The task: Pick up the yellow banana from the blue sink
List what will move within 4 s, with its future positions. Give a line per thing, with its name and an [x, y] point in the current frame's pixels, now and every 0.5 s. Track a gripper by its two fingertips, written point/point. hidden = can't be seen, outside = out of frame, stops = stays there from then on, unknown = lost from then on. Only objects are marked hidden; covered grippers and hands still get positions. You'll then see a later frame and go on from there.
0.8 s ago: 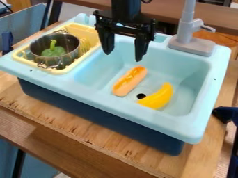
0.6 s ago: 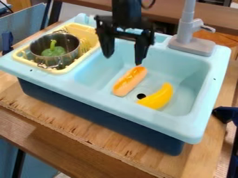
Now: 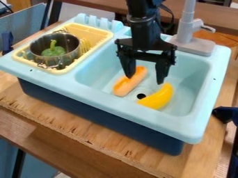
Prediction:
yellow banana: [158, 98] [158, 98] [158, 98] [157, 98] [153, 96] [147, 89] [147, 89] [148, 90] [149, 92]
toy hot dog bun: [130, 81] [130, 81] [130, 81] [130, 81] [130, 81] [129, 81] [127, 81] [125, 80] [122, 79]
black robot gripper: [130, 78]/[160, 84] [138, 86]/[167, 92] [143, 91]/[172, 97] [149, 98]/[169, 102] [148, 96]/[165, 102] [145, 89]/[161, 94] [144, 88]/[161, 93] [145, 90]/[162, 95] [146, 92]/[164, 97]

